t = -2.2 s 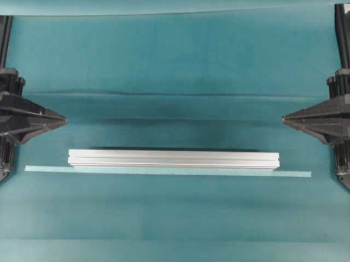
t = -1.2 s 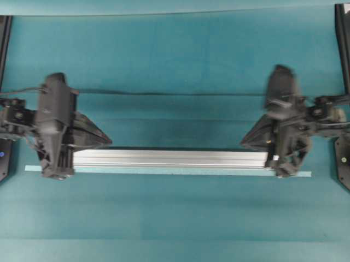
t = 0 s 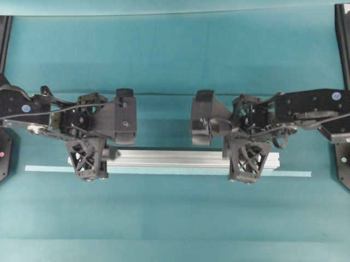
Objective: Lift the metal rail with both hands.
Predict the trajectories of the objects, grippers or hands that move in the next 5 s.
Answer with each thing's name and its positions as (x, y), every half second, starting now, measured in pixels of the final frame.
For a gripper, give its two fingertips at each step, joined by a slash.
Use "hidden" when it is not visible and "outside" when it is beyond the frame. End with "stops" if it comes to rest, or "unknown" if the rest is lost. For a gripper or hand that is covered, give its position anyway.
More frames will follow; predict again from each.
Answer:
silver metal rail: (174, 159) (174, 159) (174, 159) (174, 159) (174, 159) (174, 159) (174, 159) (173, 155) (172, 150) (172, 145) (173, 137)
robot's left gripper: (128, 141)/(127, 159) (129, 140)/(124, 176) (129, 138)/(126, 173) (134, 142)/(132, 176) (135, 145)/(132, 177) (133, 158)/(132, 170) (134, 158)/(133, 170) (130, 152)/(129, 165) (129, 147)/(128, 161) (128, 141)/(127, 156) (128, 131)/(127, 147)
robot's right gripper: (222, 162)/(223, 147) (222, 177)/(223, 143) (220, 177)/(222, 144) (218, 178)/(219, 146) (217, 178)/(218, 147) (218, 170)/(219, 156) (217, 169)/(218, 156) (220, 167)/(221, 153) (221, 161)/(222, 146) (223, 158)/(224, 142) (227, 152)/(228, 135)

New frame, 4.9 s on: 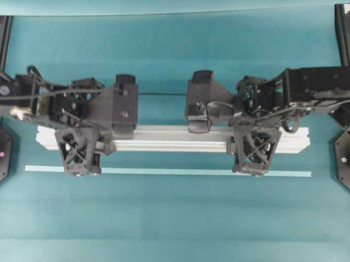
silver metal rail: (173, 139) (174, 127) (177, 114) (177, 108) (176, 107) (174, 123) (178, 137) (174, 143) (173, 147) (176, 153) (174, 159)
robot's left gripper: (128, 134)/(127, 150) (126, 121)/(125, 138) (127, 103)/(127, 122) (127, 99)/(127, 118) (127, 99)/(126, 118) (129, 116)/(128, 133) (131, 131)/(130, 145) (131, 139)/(130, 153) (133, 144)/(132, 157) (133, 152)/(133, 164) (133, 155)/(132, 168)
robot's right gripper: (226, 153)/(227, 137) (229, 143)/(231, 125) (238, 134)/(240, 114) (241, 131)/(243, 111) (240, 130)/(242, 110) (230, 141)/(232, 124) (228, 151)/(230, 136) (219, 155)/(222, 141) (214, 157)/(216, 143) (219, 165)/(221, 151) (217, 170)/(219, 156)

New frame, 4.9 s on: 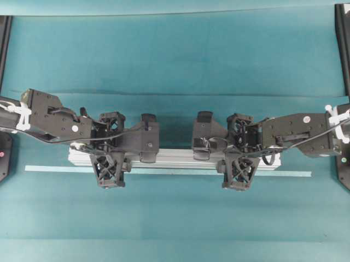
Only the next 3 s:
robot's left gripper: (133, 155)/(132, 168) (132, 157)/(131, 170) (134, 158)/(133, 170) (136, 157)/(135, 170) (137, 149)/(135, 180) (137, 138)/(135, 172) (129, 126)/(126, 164)
robot's right gripper: (218, 169)/(219, 156) (216, 171)/(217, 157) (217, 170)/(218, 156) (217, 169)/(219, 155) (218, 175)/(222, 144) (212, 169)/(216, 135) (210, 156)/(213, 118)

